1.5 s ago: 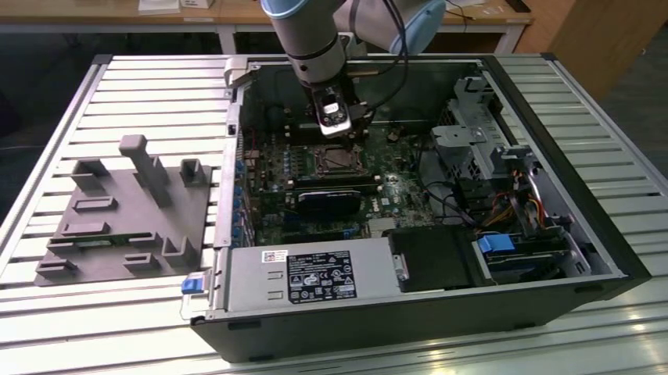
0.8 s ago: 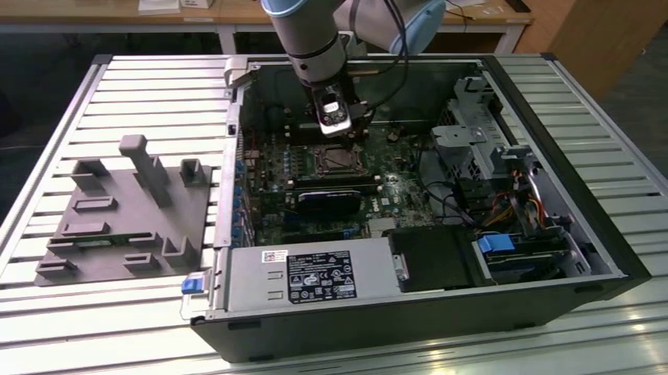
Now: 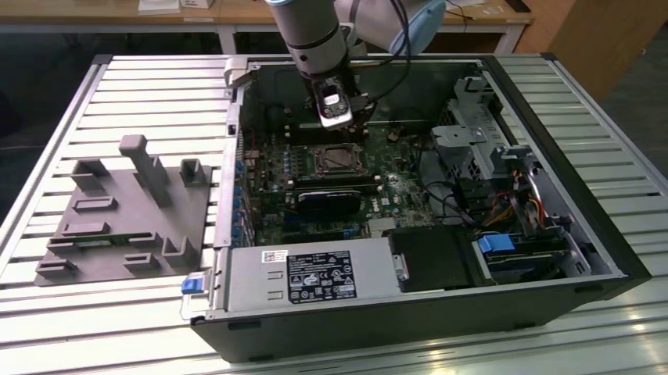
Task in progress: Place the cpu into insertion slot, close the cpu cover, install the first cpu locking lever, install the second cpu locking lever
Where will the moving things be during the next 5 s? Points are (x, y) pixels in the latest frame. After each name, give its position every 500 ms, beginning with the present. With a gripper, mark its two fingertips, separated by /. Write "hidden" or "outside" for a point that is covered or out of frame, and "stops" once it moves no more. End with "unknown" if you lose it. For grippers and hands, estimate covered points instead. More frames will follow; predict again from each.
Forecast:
gripper: (351, 141)/(351, 141) (351, 140)/(351, 140) (349, 141)/(349, 141) (345, 143)/(345, 143) (343, 144)/(343, 144) (343, 145)/(343, 145) (344, 144)/(344, 144) (344, 143)/(344, 143) (343, 144)/(343, 144) (340, 146)/(339, 146) (339, 149)/(339, 149)

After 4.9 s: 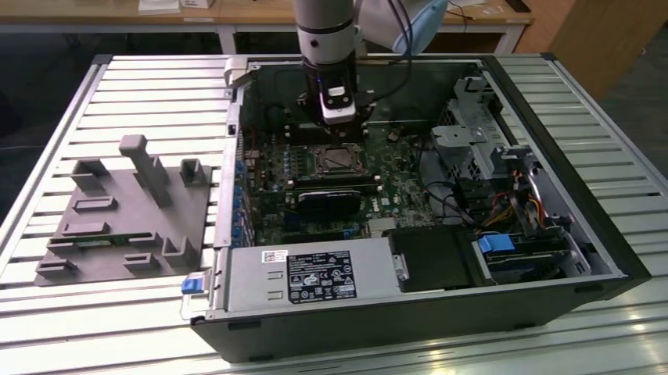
gripper: (339, 148)/(339, 148) (340, 152)/(340, 152) (341, 156)/(340, 156) (341, 159)/(341, 159) (341, 160)/(341, 160) (341, 160)/(341, 160) (341, 159)/(341, 159) (342, 160)/(342, 160) stops

